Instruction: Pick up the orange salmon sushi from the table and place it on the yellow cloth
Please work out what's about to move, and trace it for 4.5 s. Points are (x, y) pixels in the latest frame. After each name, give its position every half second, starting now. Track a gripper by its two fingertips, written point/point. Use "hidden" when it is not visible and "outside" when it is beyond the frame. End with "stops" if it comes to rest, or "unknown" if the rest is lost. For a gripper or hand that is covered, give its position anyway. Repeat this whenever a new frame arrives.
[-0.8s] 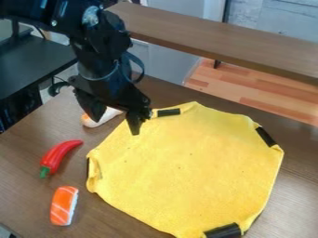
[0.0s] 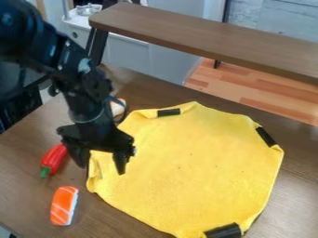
orange salmon sushi: (64, 206) (64, 206) (64, 206) (65, 206) (67, 207) (89, 169) (129, 158) (177, 179) (207, 200) (207, 205)
black robot gripper: (83, 167)/(121, 174) (67, 181)/(105, 189) (51, 195)/(89, 205) (48, 204)/(82, 212) (54, 208)/(80, 213) (77, 172)/(102, 174) (117, 159)/(140, 165) (167, 177)/(188, 188) (197, 195)/(218, 211) (187, 200)/(216, 224)

